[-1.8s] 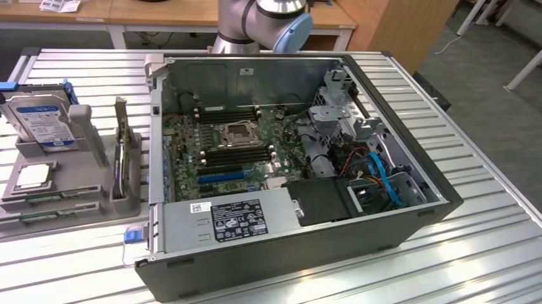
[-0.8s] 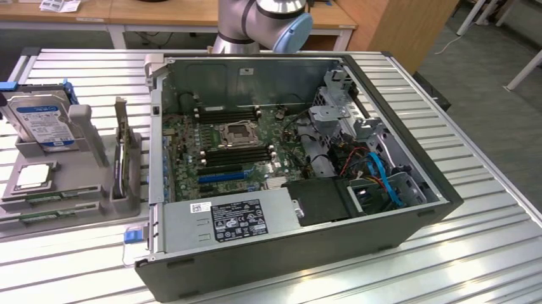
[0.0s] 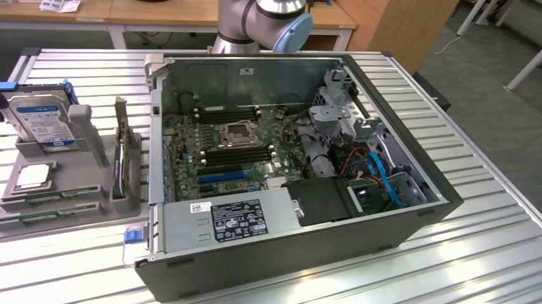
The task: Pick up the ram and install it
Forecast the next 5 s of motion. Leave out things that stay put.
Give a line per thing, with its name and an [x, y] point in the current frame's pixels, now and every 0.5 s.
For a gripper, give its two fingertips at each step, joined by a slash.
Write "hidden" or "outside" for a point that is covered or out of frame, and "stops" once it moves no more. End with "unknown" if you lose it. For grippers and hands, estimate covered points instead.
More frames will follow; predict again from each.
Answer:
black robot gripper: [4, 122]/[9, 107] [7, 125]/[12, 110] [9, 128]/[14, 113] [12, 131]/[17, 117] [14, 134]/[19, 119] [16, 136]/[21, 122] [18, 138]/[22, 124] [19, 140]/[23, 125] [21, 142]/[24, 127] [22, 144]/[26, 129] [23, 146]/[27, 131]

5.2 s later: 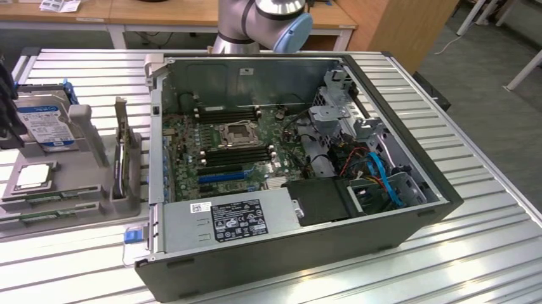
black robot gripper: [24, 147]/[28, 133] [26, 149]/[30, 134] [27, 152]/[31, 136] [29, 154]/[33, 139] [31, 156]/[35, 141] [32, 159]/[37, 143] [34, 161]/[39, 146] [37, 164]/[41, 149] [40, 167]/[43, 152] [42, 171]/[45, 156] [44, 174]/[47, 159]

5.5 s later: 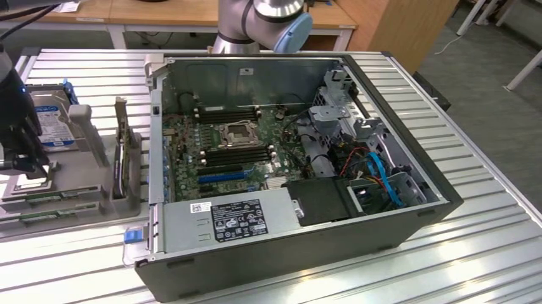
black robot gripper: [47, 177]/[49, 162] [48, 180]/[51, 165] [49, 181]/[52, 166] [49, 182]/[53, 166] [49, 183]/[52, 168] [48, 184]/[52, 169] [48, 187]/[51, 171] [47, 189]/[49, 174] [45, 192]/[48, 177] [44, 196]/[46, 180] [43, 199]/[44, 183]

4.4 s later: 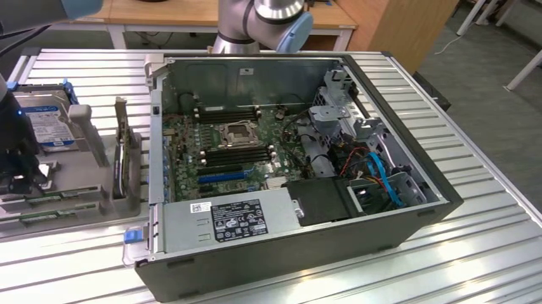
black robot gripper: [44, 195]/[47, 180] [43, 199]/[45, 183] [42, 201]/[44, 185] [42, 203]/[43, 187] [42, 203]/[44, 187] [43, 205]/[45, 189] [44, 207]/[46, 191] [45, 208]/[47, 192] stops

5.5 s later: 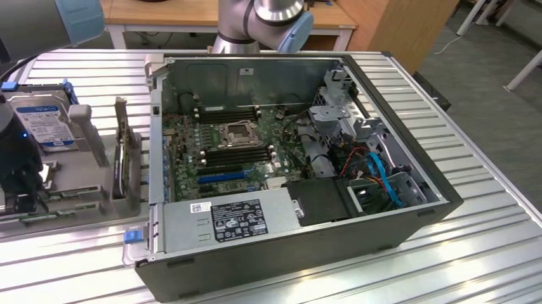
black robot gripper: [47, 212]/[49, 196] [48, 213]/[49, 197] [48, 213]/[50, 198] [49, 215]/[51, 200] [51, 216]/[53, 202] [54, 217]/[55, 202] [57, 217]/[58, 202] [60, 216]/[62, 202] [63, 216]/[65, 201] [66, 216]/[68, 201] [68, 216]/[69, 201]

